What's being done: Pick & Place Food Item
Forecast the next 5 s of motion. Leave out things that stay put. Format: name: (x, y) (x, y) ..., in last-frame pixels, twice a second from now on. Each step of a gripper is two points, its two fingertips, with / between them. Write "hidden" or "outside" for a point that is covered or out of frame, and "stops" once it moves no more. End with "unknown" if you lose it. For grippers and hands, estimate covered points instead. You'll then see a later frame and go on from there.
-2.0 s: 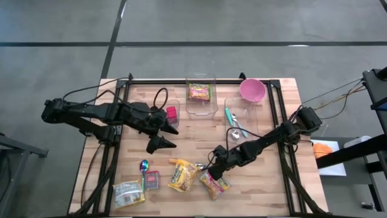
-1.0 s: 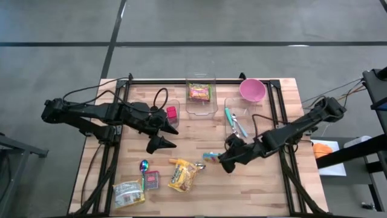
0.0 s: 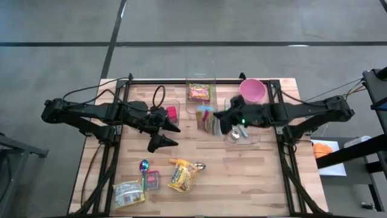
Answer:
pink colorful snack packet: (209, 121) (211, 100) (204, 93) (201, 90) (200, 92) (200, 95) stops
robot's left gripper: (180, 131)/(178, 145) (180, 131)/(179, 144) (181, 131)/(179, 144) (182, 128)/(180, 141) (184, 117)/(184, 129) (183, 113)/(185, 124) stops
robot's right gripper: (214, 114)/(214, 114) (213, 94)/(213, 94) (202, 86)/(202, 86) (201, 81)/(201, 81) (199, 86)/(199, 86) (199, 88)/(199, 88) (201, 83)/(201, 83) (204, 86)/(204, 86) (204, 84)/(204, 84) (204, 85)/(204, 85) (202, 87)/(207, 85)

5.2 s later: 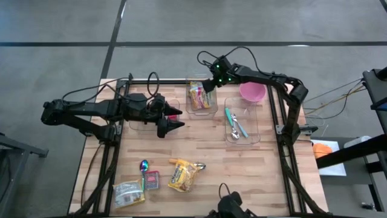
robot's left gripper: (182, 113)/(185, 124) (181, 115)/(183, 127) (179, 120)/(180, 132) (174, 126)/(175, 139) (169, 132)/(170, 146) (167, 138)/(167, 153) (167, 142)/(166, 156) (172, 151)/(169, 165) (172, 152)/(169, 166) (175, 159)/(173, 165) (174, 162)/(174, 164)
robot's right gripper: (204, 86)/(209, 84) (204, 87)/(209, 84) (210, 100)/(214, 96) (208, 131)/(212, 127) (197, 158)/(201, 151) (198, 153)/(203, 147) (203, 147)/(208, 141) (204, 149)/(209, 142) stops

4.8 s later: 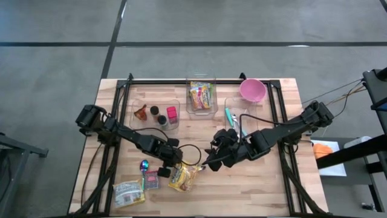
yellow snack packet: (184, 176) (184, 176) (184, 176) (184, 176) (184, 177) (184, 177) (184, 176) (185, 162) (191, 140) (197, 115) (202, 95)
robot's left gripper: (175, 162)/(174, 164) (171, 160)/(171, 161) (171, 159)/(171, 160) (177, 156)/(175, 165) (177, 160)/(175, 167) (177, 164)/(177, 165) (176, 164)/(176, 164) (180, 161)/(180, 161) (186, 139)/(186, 139) (190, 104)/(190, 104) (202, 88)/(202, 88)
robot's right gripper: (205, 150)/(210, 143) (206, 152)/(211, 146) (206, 152)/(211, 146) (206, 152)/(211, 146) (206, 152)/(211, 146) (206, 152)/(211, 146) (206, 155)/(211, 148) (207, 154)/(212, 148) (211, 143)/(217, 138) (225, 126)/(231, 121) (235, 114)/(241, 108)

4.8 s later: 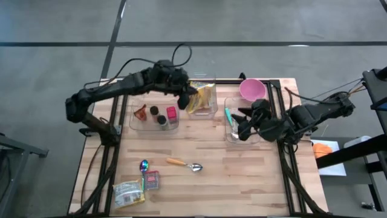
yellow snack packet: (200, 97) (204, 93) (201, 99) (200, 102) (200, 104) stops
robot's left gripper: (197, 92)/(197, 92) (202, 85)/(202, 85) (198, 94)/(198, 94) (194, 98)/(194, 98) (192, 100)/(192, 100) (192, 100)/(192, 100) (190, 98)/(192, 102) (186, 89)/(190, 97) (185, 116)/(185, 128) (182, 147)/(179, 157) (185, 151)/(184, 159)

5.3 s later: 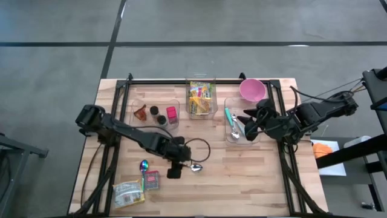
spoon with wooden handle: (185, 164) (185, 164) (185, 164) (185, 162) (185, 161) (186, 157) stops
robot's left gripper: (185, 158)/(184, 166) (184, 159)/(182, 171) (185, 158)/(182, 170) (185, 163)/(184, 166) (185, 161)/(184, 163) (187, 159)/(187, 159) (185, 155)/(185, 157) (187, 154)/(188, 161) (188, 153)/(188, 160) (188, 154)/(188, 161) (187, 156)/(187, 157)

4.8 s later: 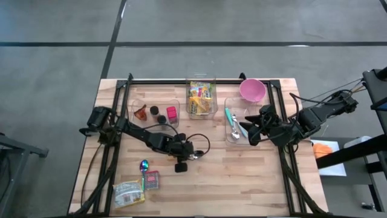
spoon with wooden handle: (186, 155) (186, 155) (187, 153) (188, 151) (192, 140) (196, 128) (200, 115) (200, 118) (199, 119) stops
robot's left gripper: (188, 156)/(188, 158) (187, 156)/(187, 157) (188, 156)/(188, 156) (190, 155)/(190, 155) (197, 134)/(197, 134) (202, 116)/(202, 116) (202, 112)/(202, 112) (201, 115)/(201, 115) (201, 117)/(201, 117) stops
robot's right gripper: (240, 123)/(244, 118) (240, 124)/(244, 119) (239, 124)/(244, 119) (239, 125)/(244, 120) (240, 124)/(244, 119) (232, 129)/(235, 122) (217, 133)/(218, 125) (206, 125)/(209, 117) (192, 128)/(194, 119) (191, 126)/(193, 121) (192, 127)/(192, 126)

